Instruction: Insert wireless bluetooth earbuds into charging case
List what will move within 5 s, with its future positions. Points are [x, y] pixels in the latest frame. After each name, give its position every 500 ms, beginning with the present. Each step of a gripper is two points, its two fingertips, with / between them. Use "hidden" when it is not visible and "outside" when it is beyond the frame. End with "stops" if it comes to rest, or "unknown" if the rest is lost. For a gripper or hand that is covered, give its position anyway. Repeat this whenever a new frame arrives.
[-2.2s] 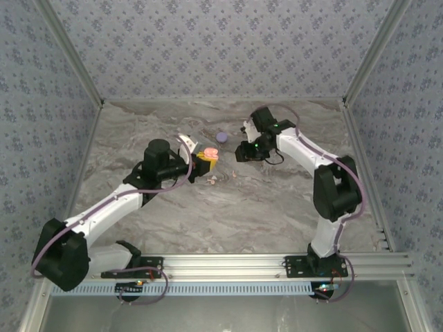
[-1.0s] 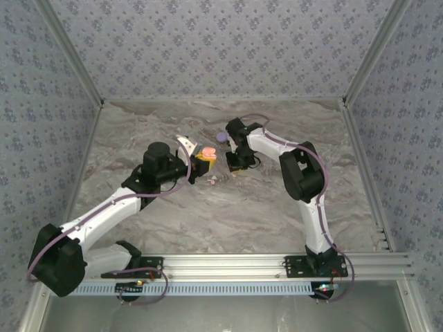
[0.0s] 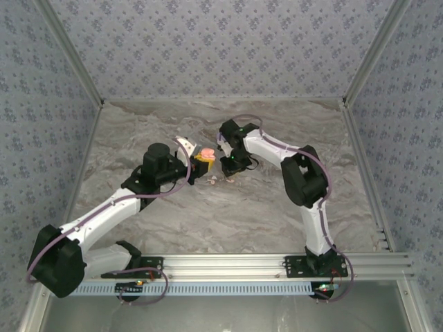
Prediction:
robot's right gripper: [228, 176]/[232, 174] [231, 186]/[232, 186] [233, 186]/[234, 186] [232, 177]/[233, 177] [232, 176]/[235, 175] [222, 175]/[230, 171] [223, 178]/[232, 173] [224, 180]/[231, 176] [226, 179]/[231, 176] [228, 177]/[232, 176] [233, 172]/[237, 172]

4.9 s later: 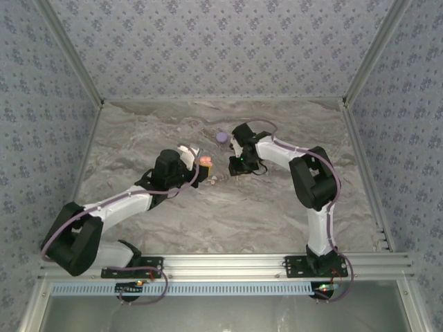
pink earbud charging case: [206, 161] [210, 160] [215, 159] [218, 155] [220, 153] [221, 151] [221, 150] [220, 149] [221, 151] stops
pink wireless earbud: [237, 176] [230, 166] [224, 155] hidden hidden hidden hidden hidden hidden hidden hidden
robot's left gripper: [206, 165]/[208, 166] [209, 166]/[211, 167] [216, 164]/[218, 165] [222, 156]/[224, 158] [224, 157]/[226, 159] [225, 155]/[227, 156] [225, 153]/[227, 154] [224, 152]/[226, 153] [225, 154]/[227, 156] stops
robot's right gripper: [233, 174]/[237, 174] [229, 157]/[233, 156] [224, 150]/[227, 149] [221, 148]/[225, 147] [220, 148]/[224, 146] [220, 147]/[225, 145] [220, 146]/[225, 145] [221, 146]/[226, 145] [221, 149]/[226, 148] stops

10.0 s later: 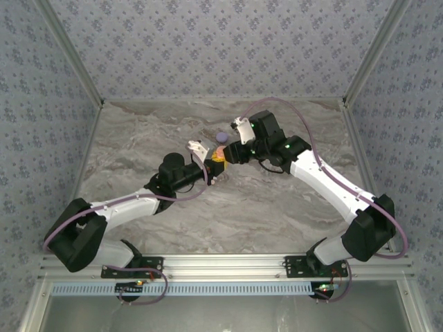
pink earbud charging case: [221, 151] [217, 151] [200, 155] [190, 159] stops
pink wireless earbud: [223, 154] [220, 154] [203, 157] [194, 161] stops
robot's left gripper: [224, 155]/[226, 157] [218, 155]/[220, 157] [198, 159]/[201, 161] [189, 163]/[192, 165] stops
robot's right gripper: [225, 153]/[232, 150] [233, 147]/[244, 144] [230, 170]/[238, 168] [211, 181]/[219, 179] [209, 185]/[217, 182] [213, 184]/[221, 180] [224, 181]/[232, 178] [217, 178]/[219, 177] [215, 185]/[215, 185] [218, 179]/[218, 179] [216, 179]/[219, 178]

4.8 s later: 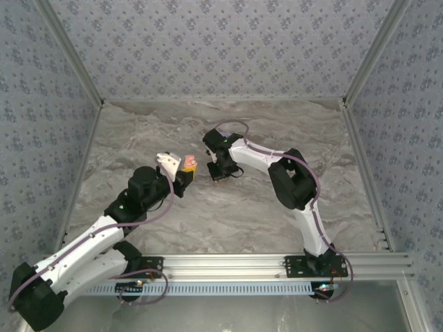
pink earbud charging case: [190, 161] [190, 161] [190, 161] [190, 161] [190, 163] [197, 163] [204, 164] [210, 163] [217, 157] [220, 151] [221, 150]
pink wireless earbud: [193, 163] [193, 163] [193, 163] [193, 163] [194, 164] [200, 164] [207, 165] [213, 164] [220, 158] [223, 154] hidden
robot's left gripper: [189, 164]/[192, 166] [189, 164]/[192, 166] [189, 164]/[192, 166] [188, 164]/[191, 166] [188, 166]/[191, 168] [188, 166]/[191, 168] [199, 168]/[202, 170] [212, 166]/[214, 168] [217, 163]/[220, 164] [224, 154]/[226, 155] [224, 153]/[226, 155]
robot's right gripper: [218, 178]/[219, 178] [211, 175]/[218, 173] [210, 178]/[218, 175] [210, 178]/[217, 176] [212, 178]/[217, 176] [214, 177]/[218, 176] [227, 170]/[230, 170] [233, 155]/[236, 156] [230, 145]/[233, 146] [220, 143]/[224, 142] [220, 143]/[223, 143]

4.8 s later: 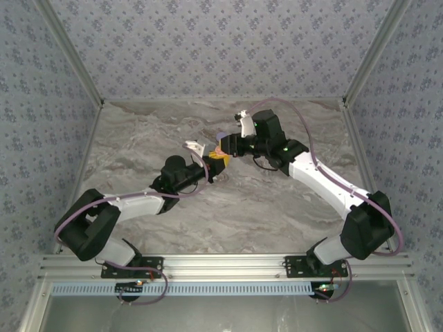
pink earbud charging case: [221, 150] [220, 150] [220, 149] [219, 149] [218, 149] [219, 149] [220, 150] [221, 151] [221, 151] [224, 152] [229, 154]
robot's right gripper: [220, 143]/[223, 143] [219, 145]/[223, 144] [219, 146]/[223, 145] [218, 147]/[222, 145] [219, 147]/[223, 146] [219, 149]/[224, 147] [220, 149]/[225, 147] [218, 150]/[223, 148] [218, 152]/[223, 150] [234, 140]/[239, 139] [241, 147]/[241, 147]

